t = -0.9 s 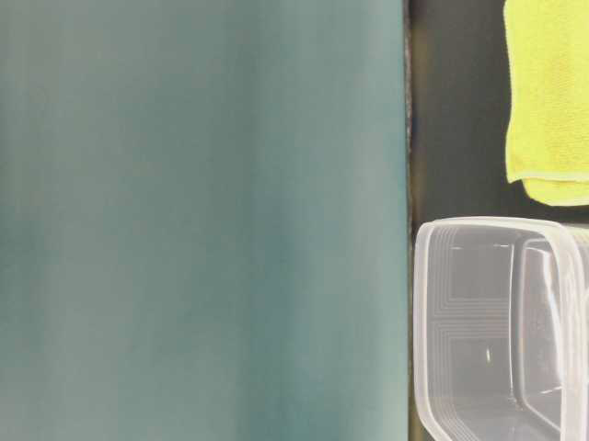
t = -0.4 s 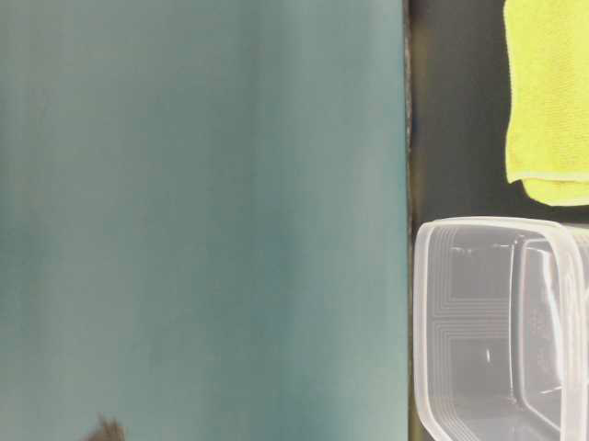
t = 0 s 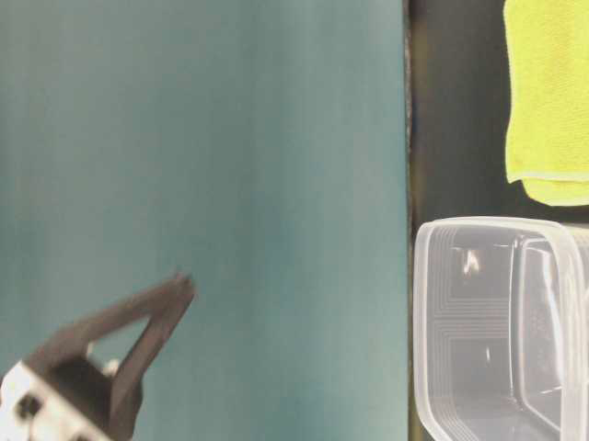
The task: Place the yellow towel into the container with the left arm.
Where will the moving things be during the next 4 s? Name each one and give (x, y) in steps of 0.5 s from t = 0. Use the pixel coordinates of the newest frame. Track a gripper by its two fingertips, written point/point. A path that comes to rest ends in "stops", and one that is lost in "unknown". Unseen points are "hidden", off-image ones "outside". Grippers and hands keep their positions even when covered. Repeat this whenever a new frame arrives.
yellow towel: (554, 96) (554, 96) (554, 96) (540, 92) (504, 79) (257, 248) (289, 316) (339, 327) (390, 336)
black robot gripper: (192, 282)/(179, 275) (335, 124)/(330, 112) (493, 88)/(491, 75) (557, 61)/(556, 50) (476, 47)/(471, 41) (225, 249)/(221, 243) (257, 327)/(250, 320) (308, 338)/(302, 331) (360, 348)/(354, 341)

